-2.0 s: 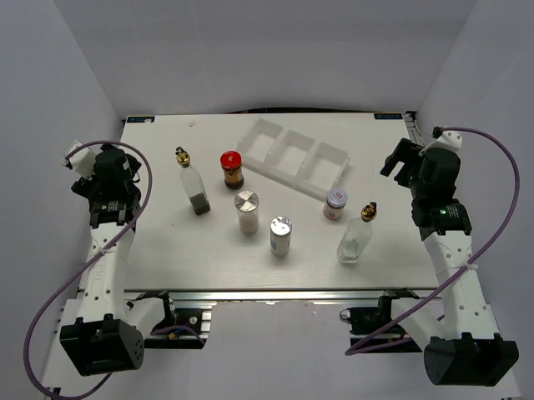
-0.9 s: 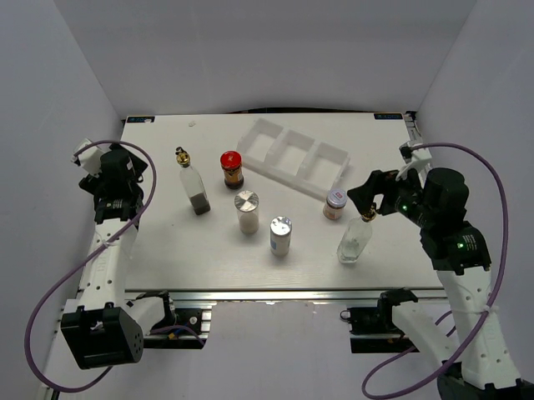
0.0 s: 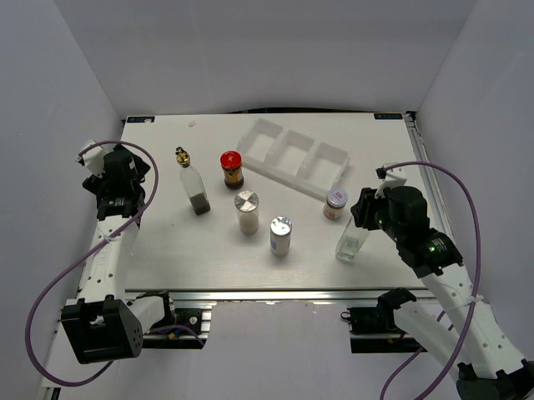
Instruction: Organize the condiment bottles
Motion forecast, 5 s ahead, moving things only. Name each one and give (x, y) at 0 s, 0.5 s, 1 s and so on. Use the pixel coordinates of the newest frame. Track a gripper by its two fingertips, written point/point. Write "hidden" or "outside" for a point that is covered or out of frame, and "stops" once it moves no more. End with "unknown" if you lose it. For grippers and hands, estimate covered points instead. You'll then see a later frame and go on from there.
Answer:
clear glass bottle with gold spout: (355, 233) (358, 233) (342, 193) (332, 156) (331, 146) (334, 143) stops
gold-spout bottle with dark contents: (194, 183) (194, 183) (194, 183) (194, 183) (194, 183) (194, 183) (194, 183) (194, 183) (194, 183) (193, 183) (196, 163)
robot's left gripper: (112, 185)/(132, 163) (112, 186)/(132, 163) (108, 185)/(128, 162) (102, 184)/(122, 160) (101, 181)/(121, 157) (106, 172)/(128, 149) (129, 148)/(154, 134) (162, 145)/(189, 142) (170, 159)/(195, 157) (182, 156)/(194, 156) (186, 119)/(199, 118)
robot's right gripper: (352, 208)/(364, 207) (358, 205)/(369, 203) (333, 163)/(344, 159) (320, 119)/(331, 115) (326, 116)/(336, 112) (326, 111)/(336, 107) (325, 117)/(344, 112) (329, 111)/(355, 106) (343, 94)/(372, 89) (393, 121)/(425, 130) (403, 157)/(432, 172)

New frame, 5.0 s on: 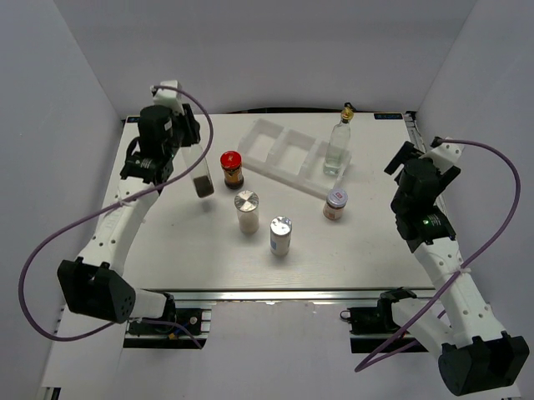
gold-spout bottle with dark contents: (195, 163) (235, 119) (273, 112) (301, 130) (328, 149) (328, 153) stops
silver-lid shaker with blue label: (280, 236) (280, 236) (280, 236) (280, 236) (280, 236) (280, 236) (280, 236) (280, 236) (280, 236) (280, 236) (282, 214)
robot's left gripper: (186, 124)/(199, 124) (220, 61)/(233, 61) (294, 72)/(306, 76) (338, 107)/(349, 113) (342, 113)/(352, 120) (340, 123)/(349, 130) (338, 127)/(347, 133) (327, 124)/(349, 141) (287, 118)/(316, 128) (182, 164)/(210, 154) (158, 183)/(183, 168)
robot's right gripper: (404, 156)/(433, 172) (403, 157)/(432, 173) (402, 169)/(428, 185) (398, 178)/(423, 194) (397, 179)/(422, 194) (395, 180)/(420, 195) (394, 180)/(419, 195) (384, 181)/(411, 192) (340, 192)/(364, 183) (276, 234)/(291, 211) (274, 236)/(285, 220)

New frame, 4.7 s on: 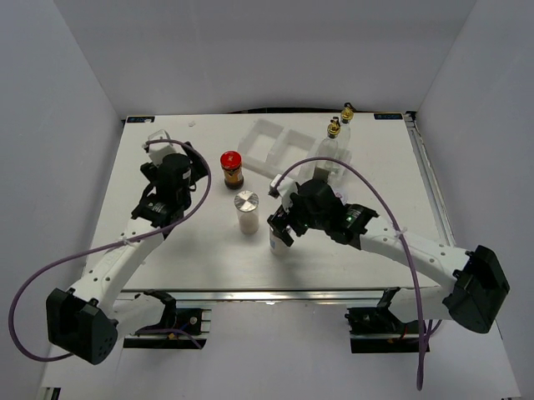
silver-lid shaker with blue label: (279, 236) (283, 196) (287, 155) (291, 139) (295, 140) (298, 138) (299, 137) (300, 137) (300, 137) (300, 137) hidden
plain silver-lid shaker: (247, 212) (247, 212) (247, 212) (247, 212) (247, 212) (247, 212) (247, 212) (248, 212) (248, 214) (260, 188) (274, 155)
robot's left gripper: (169, 172)/(196, 159) (155, 185)/(180, 170) (152, 188)/(178, 173) (149, 189)/(175, 174) (151, 190)/(176, 175) (151, 191)/(176, 175) (151, 190)/(176, 175) (154, 189)/(179, 175) stops
robot's right gripper: (273, 232)/(288, 211) (276, 233)/(288, 217) (276, 144)/(295, 135) (284, 139)/(300, 131) (284, 133)/(305, 125) (283, 124)/(306, 116) (255, 126)/(277, 109) (227, 196)/(243, 175) (235, 215)/(251, 196) (247, 202)/(263, 188) (277, 134)/(298, 125)

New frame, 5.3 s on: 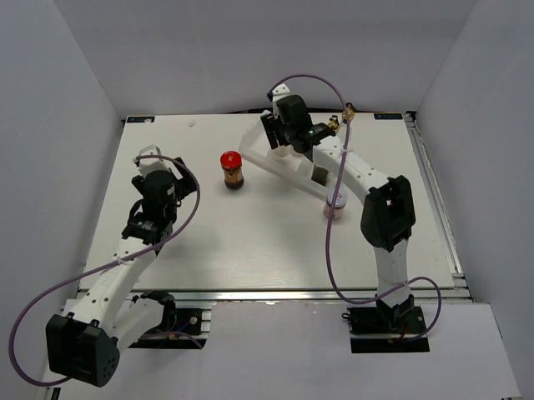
plain silver-lid shaker: (281, 138) (288, 140) (291, 146) (294, 149) stops
red-lid sauce jar: (232, 170) (232, 170) (232, 170) (232, 170) (234, 170) (234, 170) (234, 169) (241, 150) (252, 129) (267, 115) (274, 117)
robot's left gripper: (163, 184)/(189, 173) (193, 168)/(219, 164) (216, 155)/(240, 159) (221, 157)/(245, 162) (223, 162)/(242, 167) (223, 161)/(242, 165) (224, 157)/(243, 162) (228, 130)/(247, 134) (244, 115)/(262, 119) (258, 102)/(275, 106) (266, 105)/(283, 109)
robot's right gripper: (273, 137)/(293, 128) (284, 147)/(303, 140) (283, 146)/(302, 138) (281, 143)/(303, 134) (275, 132)/(299, 120) (292, 174)/(316, 159) (329, 176)/(359, 173) (349, 175)/(380, 177) (358, 174)/(389, 180) (361, 177)/(391, 184) (364, 177)/(393, 185)

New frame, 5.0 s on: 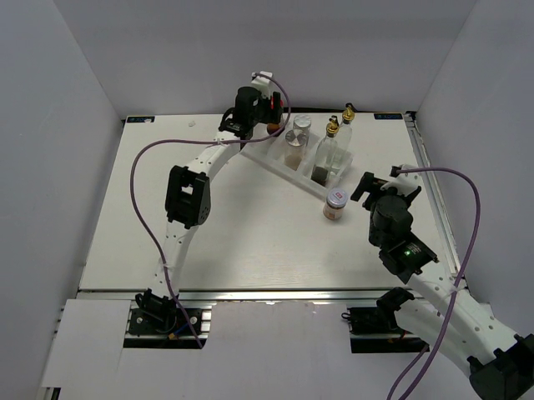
small white-lid jar: (335, 203) (335, 203) (335, 203) (335, 203) (335, 203) (335, 203) (335, 203) (335, 203) (335, 204) (323, 209) (269, 181)
robot's left gripper: (265, 105)/(282, 109) (266, 102)/(283, 106) (266, 111)/(283, 115) (266, 111)/(282, 115) (263, 105)/(285, 112) (250, 77)/(276, 82) (175, 157)/(203, 147) (156, 176)/(183, 162) (153, 179)/(180, 164) (150, 181)/(177, 166) (149, 184)/(176, 168)
robot's right gripper: (364, 177)/(393, 185) (364, 177)/(393, 185) (364, 177)/(393, 185) (364, 177)/(393, 185) (359, 181)/(388, 187) (348, 186)/(378, 189) (333, 196)/(361, 196) (325, 199)/(351, 198) (327, 199)/(346, 199) (322, 204)/(341, 201) (271, 190)/(286, 180)

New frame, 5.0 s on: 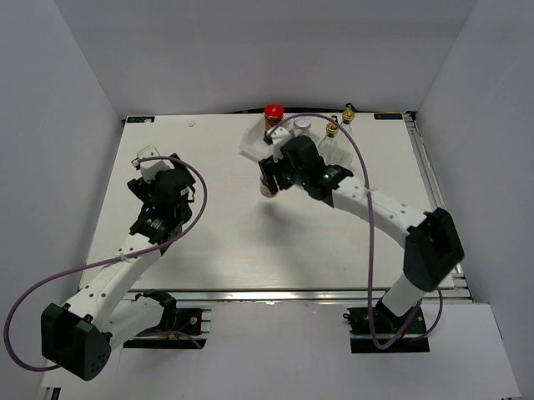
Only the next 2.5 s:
small white-lid jar: (270, 182) (253, 139) (265, 130) (262, 140) stops
robot's right gripper: (264, 181)/(279, 170) (239, 134)/(254, 124) (256, 126)/(272, 118) (254, 138)/(269, 130) (248, 126)/(270, 115) (272, 138)/(297, 125)

